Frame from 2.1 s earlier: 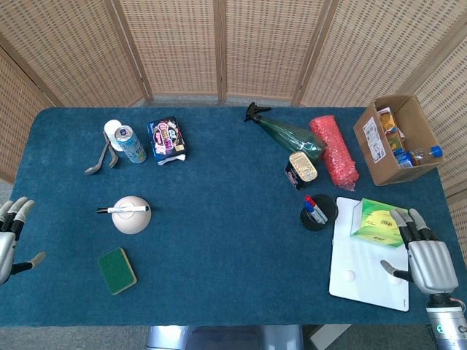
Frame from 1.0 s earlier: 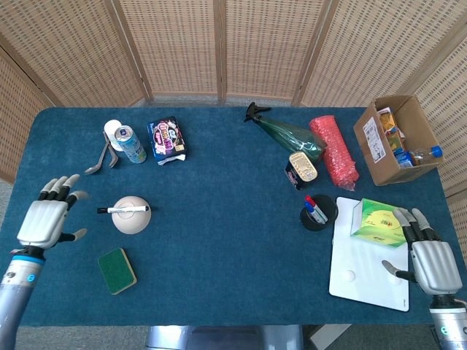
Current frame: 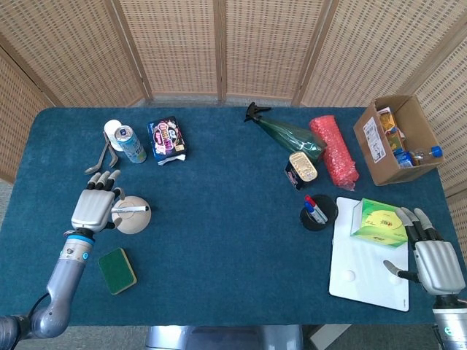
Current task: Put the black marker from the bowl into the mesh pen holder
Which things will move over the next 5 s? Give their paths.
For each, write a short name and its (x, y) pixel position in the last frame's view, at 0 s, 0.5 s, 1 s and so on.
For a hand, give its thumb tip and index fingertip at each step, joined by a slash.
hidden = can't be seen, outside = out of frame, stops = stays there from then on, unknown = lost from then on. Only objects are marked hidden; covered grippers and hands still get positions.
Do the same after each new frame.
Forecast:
black-capped white marker: (123, 210) (123, 210) (123, 210) (123, 210) (123, 209) (122, 205) (121, 201) (113, 196) (114, 191) (120, 189) (122, 189)
left robot hand: (120, 219)/(123, 198) (127, 217)/(129, 198) (134, 215)/(135, 197) (140, 216)/(142, 199) (141, 213)/(143, 200) (141, 209)/(143, 199) (141, 206)/(142, 197) (133, 201)/(134, 193) (127, 197)/(127, 190) stops
right robot hand: (385, 262)/(396, 210) (385, 261)/(397, 210) (385, 261)/(398, 209) (385, 261)/(398, 209) (385, 262)/(398, 209) (386, 261)/(398, 209) (385, 262)/(397, 210) (380, 263)/(391, 212) (364, 260)/(375, 208) (335, 241)/(339, 191) (311, 231)/(312, 183)

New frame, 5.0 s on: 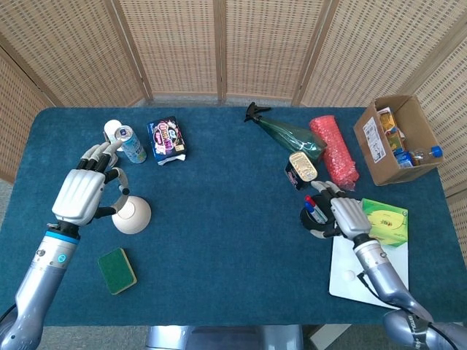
black-capped white marker: (122, 189) (123, 189) (124, 189) (124, 189) (123, 188) (117, 186) (117, 186) (118, 187) (120, 187) (136, 192) (169, 206)
black mesh pen holder: (319, 213) (317, 217) (310, 223) (273, 236) (221, 250) (221, 236) (232, 237) (240, 240) stops
left robot hand: (125, 195)/(125, 188) (128, 195)/(127, 188) (128, 195)/(127, 188) (127, 194)/(126, 186) (126, 193)/(126, 185) (120, 190)/(119, 182) (120, 190)/(119, 182) (120, 191)/(119, 183) (122, 191)/(121, 183) (136, 197)/(136, 188) (167, 212)/(168, 203)
right robot hand: (311, 231)/(312, 183) (305, 227)/(308, 182) (298, 235)/(300, 204) (263, 251)/(260, 219) (211, 269)/(201, 234) (208, 253)/(200, 214) (218, 253)/(204, 203) (222, 253)/(209, 202) (234, 244)/(228, 190) (324, 214)/(334, 160) (384, 231)/(406, 181)

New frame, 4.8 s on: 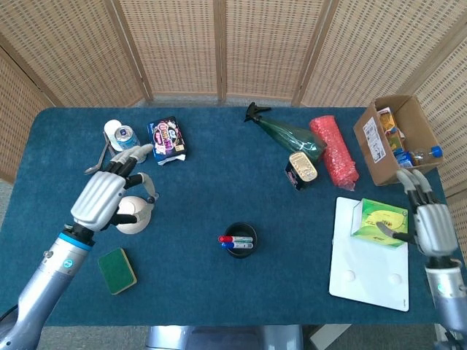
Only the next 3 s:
black-capped white marker: (153, 199) (192, 216) (222, 233) (239, 241) (243, 247) stops
left robot hand: (152, 205)/(153, 196) (190, 222)/(191, 213) (221, 238)/(223, 229) (238, 245)/(242, 231) (225, 244)/(236, 219) (156, 229)/(163, 196) (115, 220)/(119, 182)
right robot hand: (377, 224)/(398, 173) (394, 242)/(419, 192) (400, 242)/(428, 193) (402, 241)/(433, 192) (403, 241)/(433, 192) (398, 243)/(426, 194) (395, 244)/(421, 195)

